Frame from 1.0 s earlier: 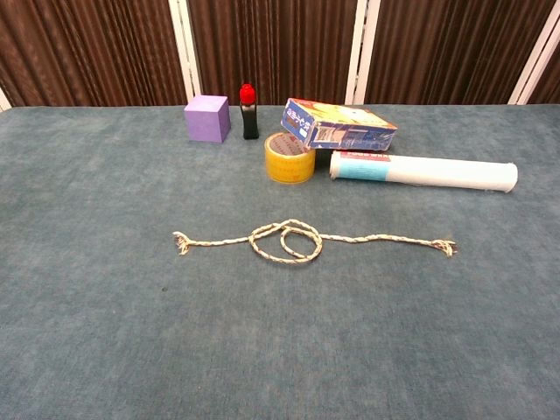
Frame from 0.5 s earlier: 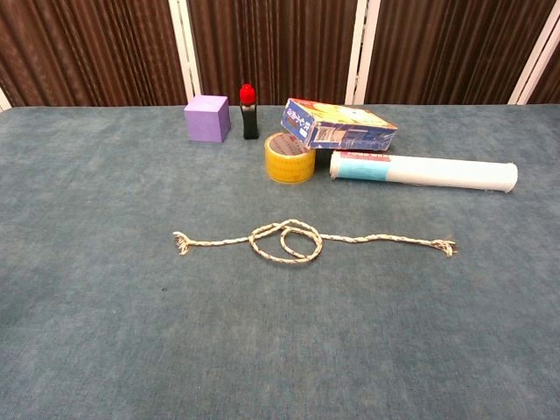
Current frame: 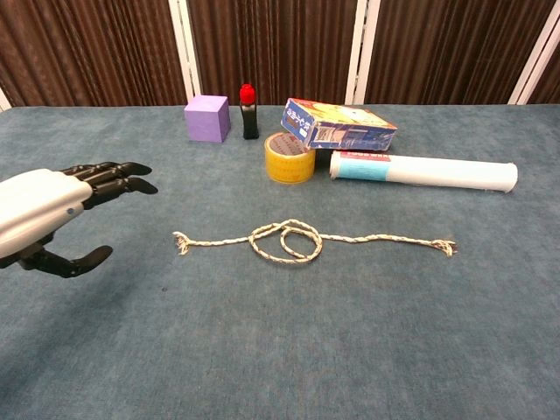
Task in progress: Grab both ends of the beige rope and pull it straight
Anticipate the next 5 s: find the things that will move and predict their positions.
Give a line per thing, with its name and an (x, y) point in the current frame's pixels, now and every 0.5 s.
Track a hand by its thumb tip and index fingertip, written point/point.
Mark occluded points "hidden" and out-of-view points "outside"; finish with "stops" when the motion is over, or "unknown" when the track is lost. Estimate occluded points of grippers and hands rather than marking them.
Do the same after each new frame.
beige rope: (307, 241) (307, 241) (307, 241) (307, 241) (307, 241) (306, 241) (302, 242) (297, 243) (294, 243) stops
left robot hand: (110, 249)/(157, 191) (150, 244)/(173, 222) (176, 247)/(190, 231) (184, 249)/(197, 234) (183, 249)/(188, 241) (178, 245)/(182, 239) (165, 237)/(169, 231) (150, 230)/(153, 225) (143, 224)/(147, 219) stops
right robot hand: outside outside outside outside outside outside outside (493, 263)/(464, 223) (451, 256)/(440, 235) (443, 251)/(436, 240) (445, 252)/(440, 244)

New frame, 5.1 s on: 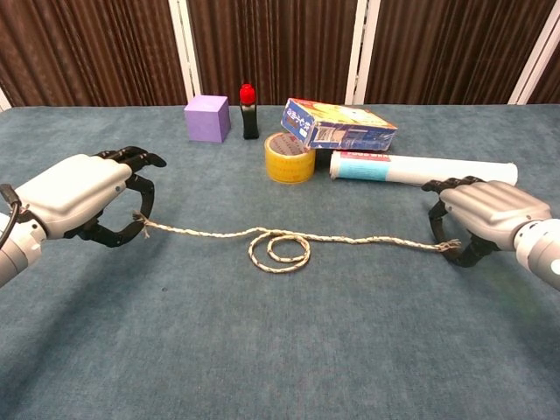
beige rope: (292, 243) (298, 240) (319, 236) (329, 225) (326, 226) (326, 217) (327, 228) (328, 240) stops
left robot hand: (142, 222)/(144, 217) (127, 215)/(131, 210) (98, 210)/(101, 204) (73, 208)/(76, 202) (61, 209)/(64, 203) (57, 215)/(61, 209) (63, 226)/(67, 220) (67, 238)/(83, 211) (63, 245)/(97, 186) outside outside
right robot hand: (445, 252)/(441, 244) (471, 234)/(467, 227) (524, 209)/(520, 202) outside outside outside outside outside outside outside outside

